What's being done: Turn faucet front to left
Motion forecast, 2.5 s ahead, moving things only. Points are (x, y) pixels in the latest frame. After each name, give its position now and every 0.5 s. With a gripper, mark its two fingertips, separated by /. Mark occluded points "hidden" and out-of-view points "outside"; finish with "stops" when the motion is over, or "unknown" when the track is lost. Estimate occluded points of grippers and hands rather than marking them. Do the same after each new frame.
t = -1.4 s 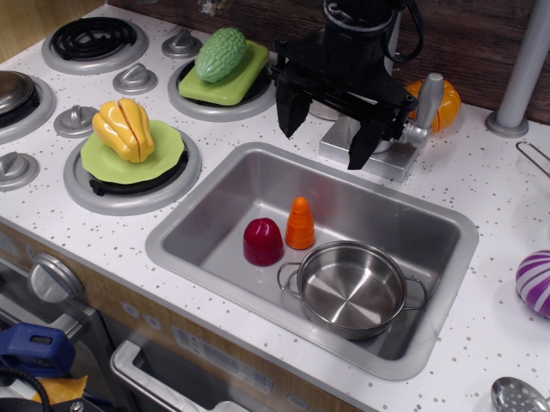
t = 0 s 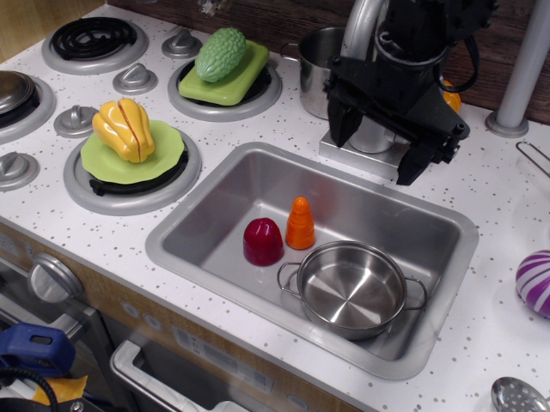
silver faucet spout: (368, 41) (367, 41) (363, 39) (363, 33) (364, 29) (369, 28)
black robot gripper: (338, 146)/(402, 184) (352, 137)/(411, 180) (333, 115)/(388, 154) (314, 98)/(362, 136) (299, 83)/(341, 119) (288, 70)/(325, 105)

